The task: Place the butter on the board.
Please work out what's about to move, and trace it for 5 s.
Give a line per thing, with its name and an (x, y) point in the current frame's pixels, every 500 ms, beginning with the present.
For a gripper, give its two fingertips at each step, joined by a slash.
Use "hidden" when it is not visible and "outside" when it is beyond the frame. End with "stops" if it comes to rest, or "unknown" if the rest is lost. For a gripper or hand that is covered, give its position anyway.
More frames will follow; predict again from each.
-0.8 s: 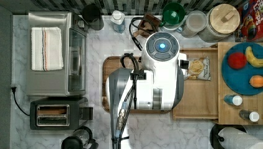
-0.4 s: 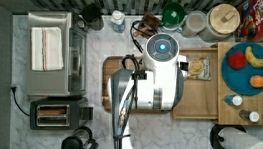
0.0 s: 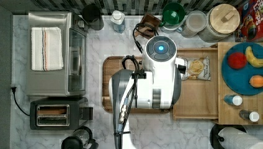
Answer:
gripper: (153, 78)/(151, 75) (146, 86)/(144, 83) (135, 93)/(134, 90) (123, 94)/(123, 90) (118, 90)/(117, 87) (117, 92)/(117, 89) (119, 96)/(119, 93) (120, 103)/(119, 93) (120, 105)/(119, 88) (122, 104)/(120, 87) (121, 102)/(119, 86)

